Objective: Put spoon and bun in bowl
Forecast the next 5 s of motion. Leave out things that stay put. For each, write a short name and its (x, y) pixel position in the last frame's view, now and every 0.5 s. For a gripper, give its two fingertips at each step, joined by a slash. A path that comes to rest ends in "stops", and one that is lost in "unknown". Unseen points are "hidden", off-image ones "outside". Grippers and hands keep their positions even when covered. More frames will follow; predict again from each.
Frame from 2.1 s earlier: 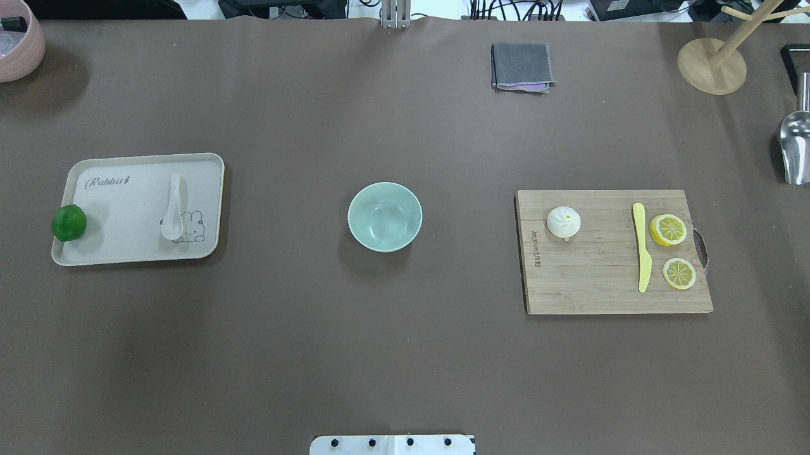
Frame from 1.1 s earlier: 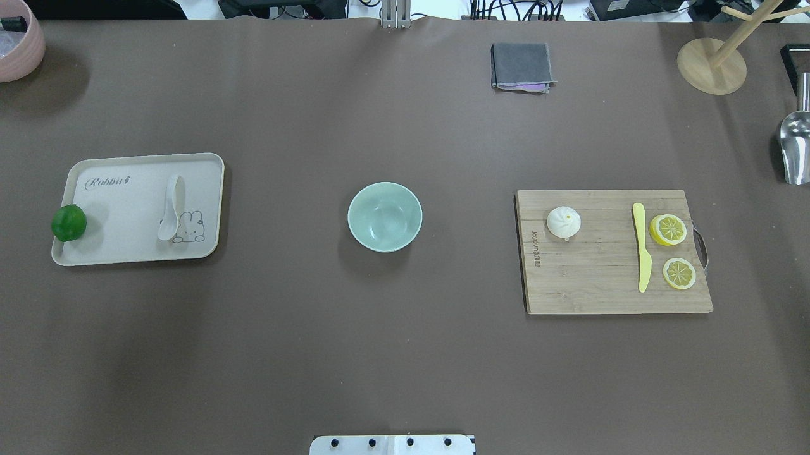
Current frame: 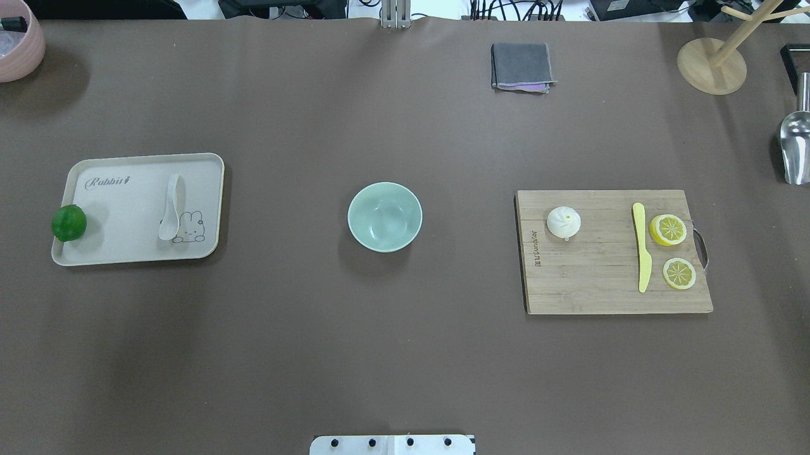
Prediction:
white ceramic spoon: (170, 210) (170, 210) (170, 210) (170, 210) (170, 210) (170, 210) (170, 210) (194, 204) (293, 188) (354, 199) (382, 205)
robot's left gripper: outside outside outside/(24, 134) (94, 159)/(138, 158) (146, 182)/(184, 182) (155, 193)/(189, 194) (170, 196)/(181, 196) (199, 179)/(207, 179) (293, 166)/(301, 165) (363, 181)/(370, 180) (377, 180)/(384, 179)
robot's right gripper: outside outside outside (693, 187)/(733, 181) (617, 203)/(659, 201) (602, 203)/(645, 202) (597, 202)/(640, 201) (584, 194)/(627, 194) (547, 197)/(590, 196) (535, 210)/(577, 208) (536, 214)/(577, 212)

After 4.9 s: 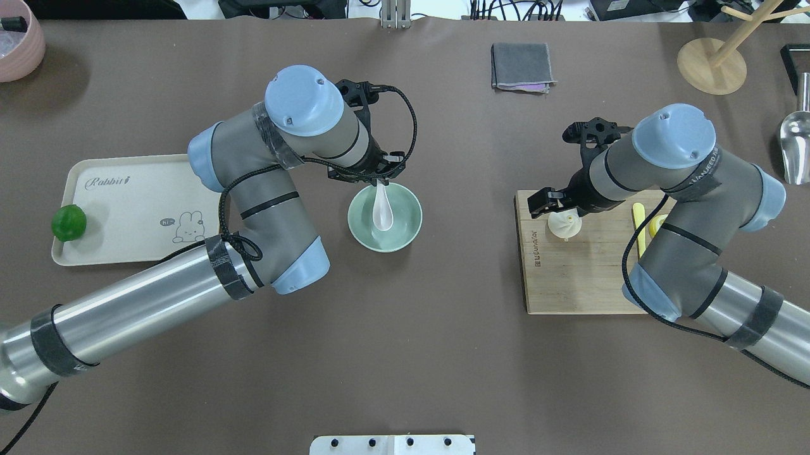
white steamed bun: (563, 222) (565, 224) (529, 225) (466, 226) (402, 226) (384, 226) stops
robot's left gripper: (376, 181)/(384, 180) (377, 175)/(386, 174) (360, 173)/(404, 169) (321, 141)/(367, 133) (173, 118)/(216, 116) (119, 112)/(162, 110) (112, 112)/(154, 110) (30, 91)/(76, 95) outside outside outside
robot's right gripper: (535, 213)/(577, 212) (544, 216)/(582, 214) (557, 215)/(572, 215) (513, 190)/(524, 191) (406, 208)/(412, 209) (376, 211)/(384, 212) (403, 191)/(443, 200) (599, 166)/(648, 167) (764, 144)/outside outside outside

